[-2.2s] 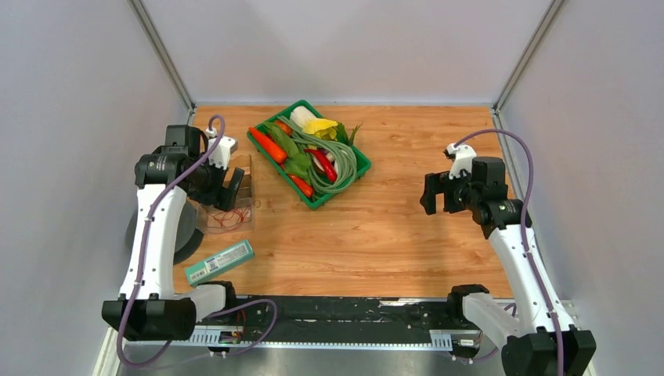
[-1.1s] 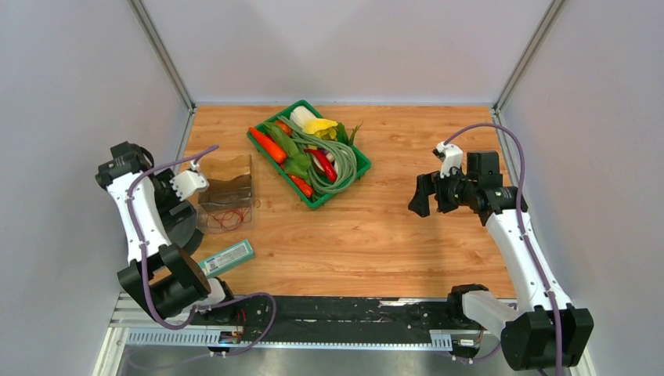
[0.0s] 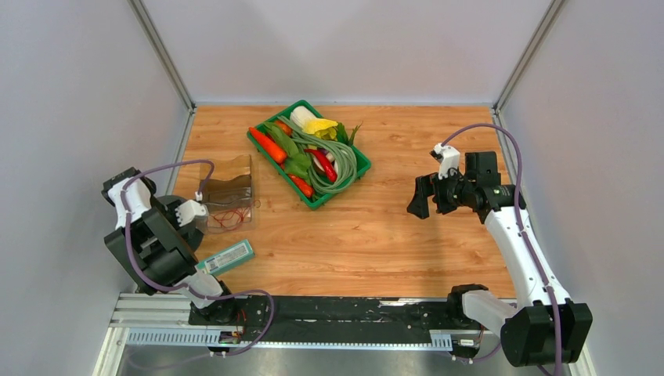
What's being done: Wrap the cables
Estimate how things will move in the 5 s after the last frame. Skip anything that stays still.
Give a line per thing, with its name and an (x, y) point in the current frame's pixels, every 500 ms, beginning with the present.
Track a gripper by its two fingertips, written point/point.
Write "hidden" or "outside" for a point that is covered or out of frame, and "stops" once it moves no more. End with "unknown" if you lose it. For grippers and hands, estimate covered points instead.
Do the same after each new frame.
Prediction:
dark grey spool: (165, 231) (165, 231) (162, 215) (205, 184) (293, 186) (345, 227) (357, 232) (357, 228) (357, 224) (351, 223) (358, 231)
robot's left gripper: (166, 239)/(171, 260) (168, 237)/(173, 259) (167, 238)/(172, 258) (159, 188)/(167, 214) (294, 201)/(292, 228) (348, 241)/(344, 264) (354, 239)/(350, 262) (353, 231)/(348, 255) (354, 229)/(349, 253) (355, 221)/(351, 246) (351, 219)/(350, 244)
robot's right gripper: (408, 209)/(433, 200) (408, 212)/(431, 204) (407, 213)/(431, 204) (405, 213)/(428, 204) (422, 195)/(448, 193) (435, 195)/(462, 196) (433, 195)/(459, 198) (416, 198)/(436, 200) (379, 216)/(393, 220) (381, 224)/(398, 229) (381, 219)/(397, 223)

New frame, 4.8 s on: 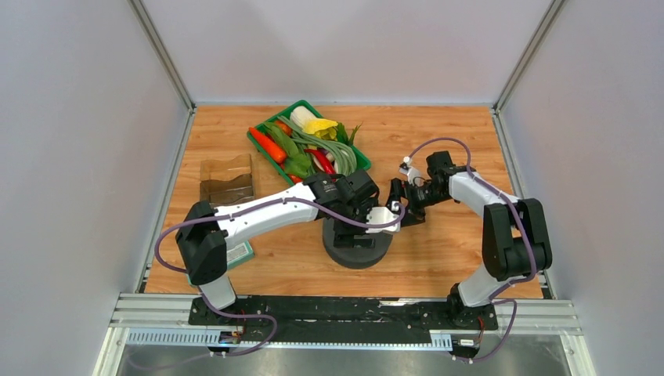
thin red cable: hidden (231, 218) (231, 218) (231, 218) (231, 218) (232, 212) (245, 168) (282, 125) (309, 185) (308, 177) (322, 188)
robot's left gripper: (354, 223)/(352, 248) (298, 171)/(310, 191) (216, 188)/(236, 201) (229, 211)/(240, 214) (240, 213)/(249, 214) (246, 210)/(246, 210) (233, 127)/(233, 127) (272, 85)/(272, 85) (305, 131)/(305, 131) (307, 136)/(307, 136) (311, 134)/(311, 134)
robot's right gripper: (379, 220)/(395, 225) (390, 205)/(408, 206) (373, 217)/(390, 210) (371, 218)/(389, 211) (371, 218)/(389, 212) (371, 218)/(388, 212) (374, 182)/(394, 167) (381, 179)/(401, 157) (358, 181)/(369, 176) (340, 178)/(352, 185) (327, 190)/(327, 191)

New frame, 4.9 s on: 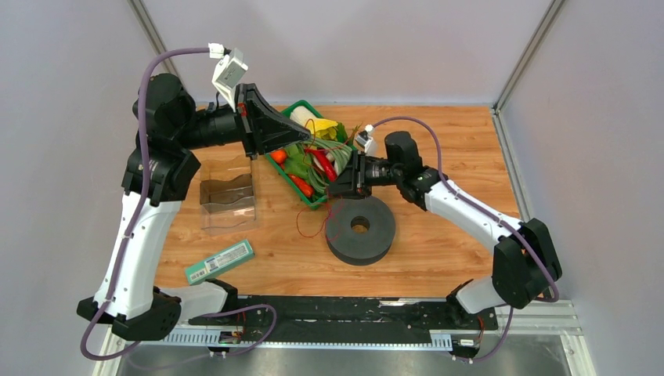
thin red cable: (321, 191) (329, 166) (341, 142) (327, 145) (330, 156) (335, 161) (338, 165) (339, 168) (349, 178) (384, 190) (406, 193)
robot's left gripper: (311, 134)/(311, 134) (276, 120)/(276, 120) (184, 109)/(184, 109) (148, 127)/(148, 127) (161, 149)/(161, 149) (167, 161)/(167, 161) (171, 164)/(171, 164) (173, 167)/(173, 167) (191, 162)/(191, 162) (299, 136)/(299, 136) (347, 161)/(347, 161)
robot's right gripper: (326, 190)/(329, 193) (391, 155)/(392, 155) (495, 146)/(495, 146) (506, 162)/(507, 162) (516, 163)/(516, 163) (520, 158)/(520, 158) (522, 162)/(522, 162) (524, 168)/(524, 168) (527, 171)/(527, 171) (511, 177)/(528, 175) (464, 171)/(488, 161)

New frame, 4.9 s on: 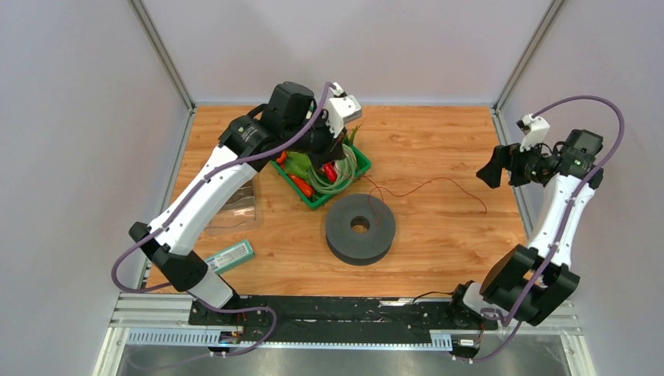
thin red cable: (409, 192) (390, 197) (378, 200) (385, 190) (394, 177) (392, 173) (391, 169) (409, 176) (418, 186) (406, 208) (405, 215)
robot's left gripper: (345, 156)/(345, 156) (353, 174)/(353, 174) (351, 185)/(351, 185) (324, 151)/(331, 163) (324, 156)/(330, 163) (344, 141)/(349, 137) (367, 133)/(368, 129) (334, 133)/(334, 133) (307, 151)/(307, 151) (313, 143)/(313, 143) (345, 181)/(345, 181)
robot's right gripper: (477, 174)/(504, 166) (390, 201)/(399, 177) (375, 202)/(375, 201) (386, 176)/(386, 175) (381, 151)/(382, 151) (379, 143)/(379, 143) (376, 141)/(377, 141) (393, 148)/(393, 148) (419, 164)/(419, 164) (433, 184)/(451, 169) (401, 187)/(412, 167)

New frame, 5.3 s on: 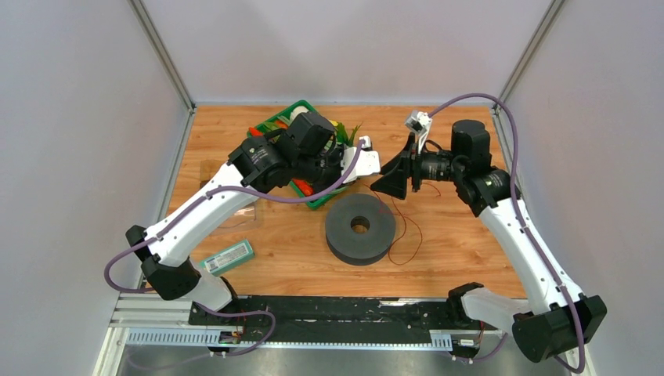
thin red cable: (405, 219) (405, 219) (404, 218) (404, 221) (405, 222) (404, 222) (402, 220) (400, 215) (399, 209) stops
robot's left gripper: (347, 184)/(347, 184) (347, 185)/(347, 185) (326, 176)/(330, 198) (341, 192)/(343, 202) (348, 206)/(348, 207) (349, 203)/(349, 204) (356, 190)/(356, 190) (365, 170)/(365, 170) (366, 161)/(366, 161) (368, 157)/(368, 157) (368, 154)/(368, 154)
robot's right gripper: (372, 185)/(380, 171) (363, 190)/(368, 179) (372, 187)/(372, 187) (376, 194)/(376, 193) (373, 197)/(373, 197) (373, 197)/(373, 197) (372, 201)/(372, 201) (368, 199)/(369, 196) (378, 201)/(393, 167) (364, 182)/(378, 152) (362, 171)/(368, 159)

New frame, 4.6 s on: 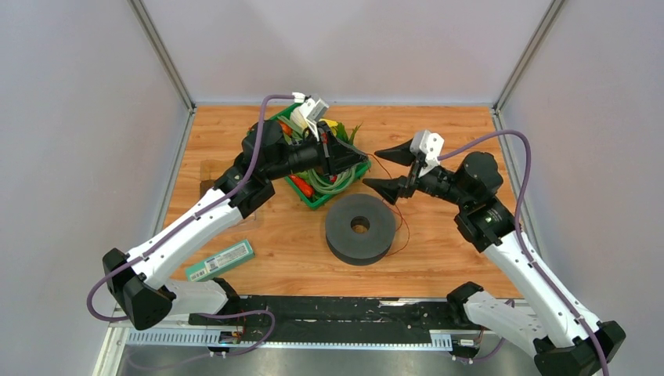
dark grey spool: (360, 228) (360, 228) (360, 228) (360, 228) (360, 228) (363, 227) (356, 226) (332, 234) (334, 237) (340, 239) (344, 239)
thin red cable: (397, 208) (394, 208) (395, 209) (407, 204) (426, 195) (454, 188) (464, 197) (451, 192) (434, 207) (422, 221) (415, 229)
robot's left gripper: (368, 157)/(368, 157) (368, 154)/(368, 154) (369, 153)/(369, 153) (334, 166)/(345, 172) (318, 227)/(329, 227) (334, 225)/(340, 222) (340, 218)/(340, 218) (320, 239)/(320, 239) (322, 242)/(322, 242) (332, 236)/(332, 245) (314, 190)/(318, 211)
robot's right gripper: (363, 179)/(375, 153) (363, 169)/(368, 159) (367, 164)/(368, 162) (393, 156)/(393, 156) (448, 141)/(448, 141) (535, 100)/(536, 100) (517, 122)/(518, 122) (476, 131)/(477, 131) (422, 167)/(422, 166) (387, 207)/(387, 207) (371, 224)/(371, 224)

